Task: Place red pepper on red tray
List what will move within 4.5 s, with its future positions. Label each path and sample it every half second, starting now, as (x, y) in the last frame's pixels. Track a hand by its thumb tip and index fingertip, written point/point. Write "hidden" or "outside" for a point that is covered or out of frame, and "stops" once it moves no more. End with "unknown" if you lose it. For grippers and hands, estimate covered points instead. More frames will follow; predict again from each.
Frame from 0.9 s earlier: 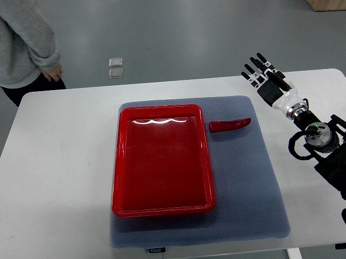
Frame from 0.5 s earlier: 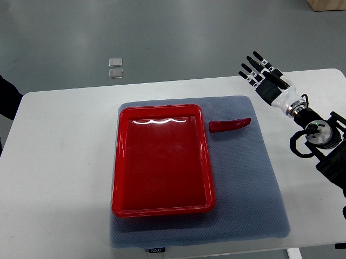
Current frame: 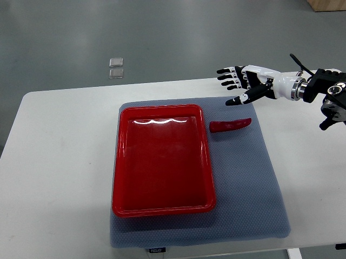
red pepper: (230, 125) (230, 125) (230, 125) (229, 125) (228, 121) (211, 123) (181, 132) (157, 139) (165, 143) (165, 143)
black and white robot hand: (227, 103)/(217, 72) (230, 121)/(218, 94) (232, 134)/(219, 112) (231, 132)/(220, 118) (230, 128)/(220, 116) (213, 130)/(203, 119) (183, 138)/(173, 128) (160, 144)/(149, 135) (183, 124)/(168, 95) (218, 56)/(230, 39)

